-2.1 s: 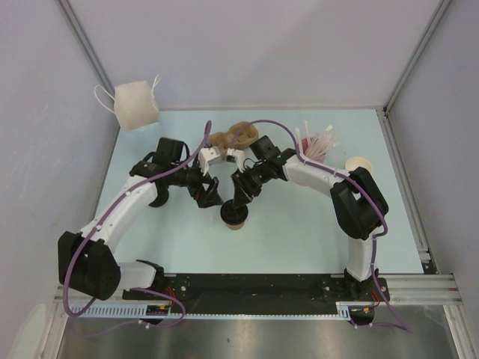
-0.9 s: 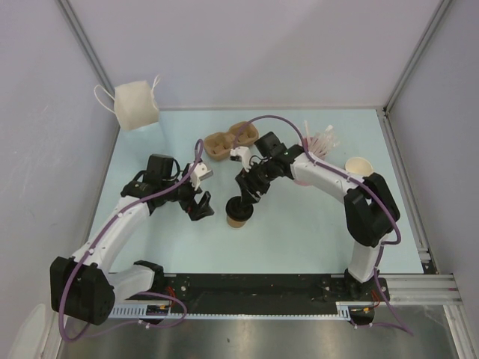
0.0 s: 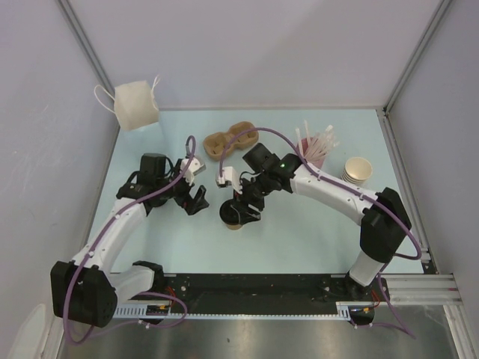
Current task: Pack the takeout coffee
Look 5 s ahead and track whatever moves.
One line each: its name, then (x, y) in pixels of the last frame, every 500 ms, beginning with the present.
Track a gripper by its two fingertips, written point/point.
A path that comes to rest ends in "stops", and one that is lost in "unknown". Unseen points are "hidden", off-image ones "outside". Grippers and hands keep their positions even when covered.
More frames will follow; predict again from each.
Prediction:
brown coffee cup with black lid: (234, 214) (234, 214) (234, 214) (234, 214) (234, 214) (234, 214) (234, 213) (238, 209) (250, 192) (259, 190) (265, 193)
robot's left gripper: (195, 186)/(208, 204) (178, 183)/(194, 196) (166, 178)/(186, 194) (167, 181)/(186, 196) (167, 181)/(186, 196) (167, 181)/(186, 196) (167, 183)/(187, 197) (167, 183)/(187, 197) (165, 182)/(185, 196) (150, 157)/(173, 172) (147, 129)/(171, 145)
robot's right gripper: (241, 222)/(241, 208) (239, 229)/(237, 213) (235, 235)/(232, 219) (233, 224)/(232, 209) (234, 223)/(233, 212) (235, 222)/(234, 218) (234, 221)/(234, 221) (238, 216)/(238, 216) (249, 197)/(249, 197) (263, 194)/(263, 194) (267, 197)/(267, 197)

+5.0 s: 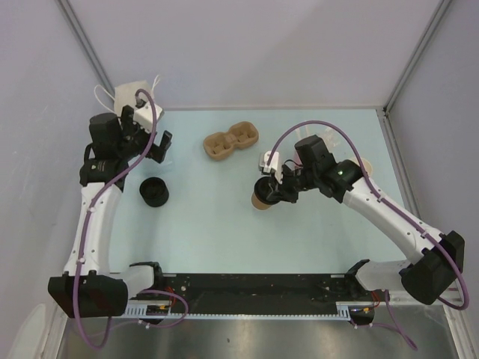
brown coffee cup with black lid: (265, 193) (266, 193) (266, 194) (267, 194) (268, 192) (269, 191) (273, 185) (282, 171) (292, 153) (303, 124) (288, 112)
light blue paper bag: (144, 127) (144, 127) (144, 127) (144, 127) (152, 125) (165, 130) (180, 140) (199, 155) (219, 170) (241, 181) (239, 188)
robot's left gripper: (146, 126)/(171, 142) (155, 119)/(178, 136) (154, 113)/(174, 127) (159, 120)/(170, 126) (166, 123)/(166, 123) (178, 129)/(178, 129) (186, 136)/(186, 136) (184, 147)/(184, 147) (214, 172)/(214, 172) (236, 193)/(236, 193) (235, 190)/(236, 205)
robot's right gripper: (267, 197)/(267, 197) (269, 196)/(269, 196) (269, 197)/(269, 197) (270, 197)/(270, 197) (270, 196)/(270, 196) (272, 194)/(272, 194) (274, 192)/(274, 192) (277, 189)/(277, 189) (298, 152)/(298, 152) (306, 130)/(306, 130) (294, 117)/(294, 117)

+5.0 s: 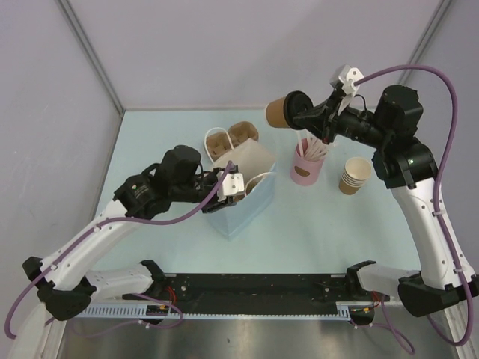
brown coffee cup with black lid: (289, 111) (256, 140) (246, 158) (243, 171) (246, 174) (248, 173) (250, 178) (251, 183) (250, 188) (249, 194) (249, 192)
robot's left gripper: (235, 192)/(236, 203) (210, 165)/(221, 197) (179, 158)/(200, 184) (176, 154)/(199, 177) (191, 131)/(212, 153) (204, 133)/(220, 148) (204, 133)/(209, 136) (200, 133)/(201, 133) stops
robot's right gripper: (295, 117)/(295, 117) (262, 142)/(262, 142) (245, 163)/(245, 163) (240, 173)/(240, 173) (243, 173)/(243, 173) (244, 175)/(244, 175) (246, 180)/(246, 180) (247, 183)/(247, 183) (248, 194)/(248, 194) (247, 196)/(247, 196) (244, 194)/(244, 194)

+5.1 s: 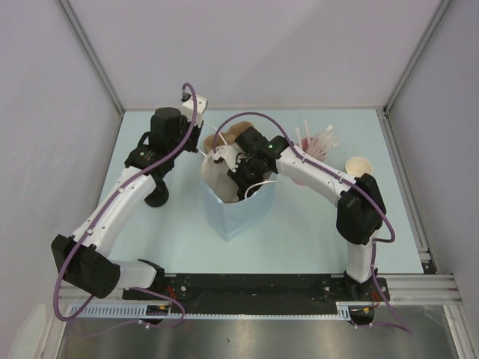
robot's left gripper: (197, 132)/(197, 132) (197, 132)/(197, 132) (197, 132)/(198, 132) (197, 131)/(200, 133) (196, 131)/(200, 133) (196, 131)/(201, 133) (195, 132)/(201, 134) (190, 129)/(205, 136) (183, 124)/(209, 137) (178, 121)/(204, 139) (175, 132)/(200, 152)
robot's right gripper: (244, 194)/(244, 194) (244, 193)/(244, 193) (247, 195)/(251, 186) (246, 193)/(251, 182) (244, 192)/(249, 179) (243, 192)/(249, 177) (242, 192)/(248, 176) (245, 191)/(250, 170) (275, 159)/(286, 138) (300, 136)/(318, 124) (305, 135)/(321, 129)

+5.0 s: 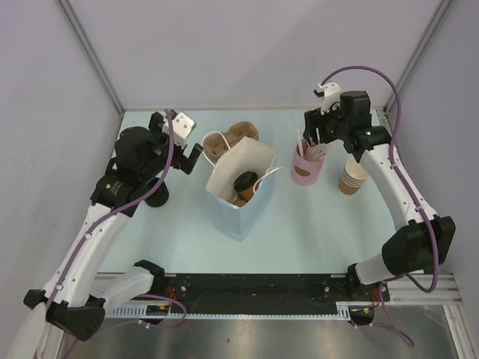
white wrapped straw: (317, 146) (317, 146) (315, 147) (312, 140) (321, 122) (290, 130) (259, 157) (241, 176) hidden hidden (240, 200)
robot's left gripper: (174, 129)/(200, 148) (164, 149)/(190, 167) (161, 155)/(187, 171) (161, 157)/(186, 173) (159, 157)/(184, 173) (155, 158)/(181, 172) stops
robot's right gripper: (305, 135)/(322, 128) (306, 138)/(319, 133) (313, 139)/(314, 139) (312, 132)/(312, 132) (328, 117)/(328, 117) (316, 119)/(316, 119) (271, 150)/(271, 150) (243, 169)/(243, 169) (233, 189)/(234, 185) (239, 183)/(245, 160) (266, 166)/(277, 142)

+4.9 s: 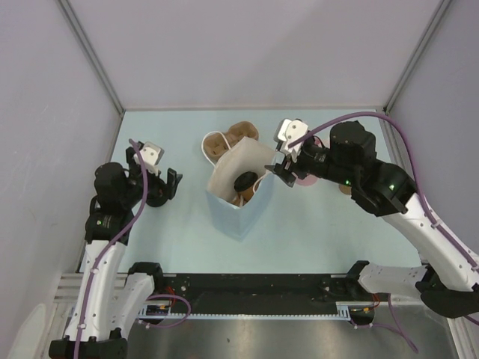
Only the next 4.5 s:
brown coffee cup with black lid: (247, 186) (247, 186) (247, 186) (247, 186) (249, 185) (256, 182) (264, 180) (266, 178) (268, 181) (269, 182)
light blue paper bag: (240, 188) (240, 188) (240, 188) (240, 188) (242, 188) (250, 186) (259, 185) (264, 184) (271, 183) (272, 183)
white wrapped straw: (240, 200) (240, 200) (240, 200) (241, 200) (243, 199) hidden hidden hidden (267, 197) (267, 197)
robot's left gripper: (155, 161)/(181, 174) (155, 161)/(181, 174) (156, 161)/(181, 174) (155, 161)/(181, 174) (154, 161)/(179, 174) (154, 161)/(179, 174) (154, 161)/(179, 174) (154, 161)/(179, 174) (153, 158)/(178, 172) (143, 139)/(172, 155)
robot's right gripper: (265, 165)/(276, 140) (265, 182)/(272, 156) (264, 180)/(270, 157) (270, 165)/(270, 165) (275, 161)/(275, 161) (282, 151)/(282, 151) (287, 143)/(287, 143) (288, 140)/(288, 140) (288, 159)/(306, 132) (339, 136)/(374, 125)

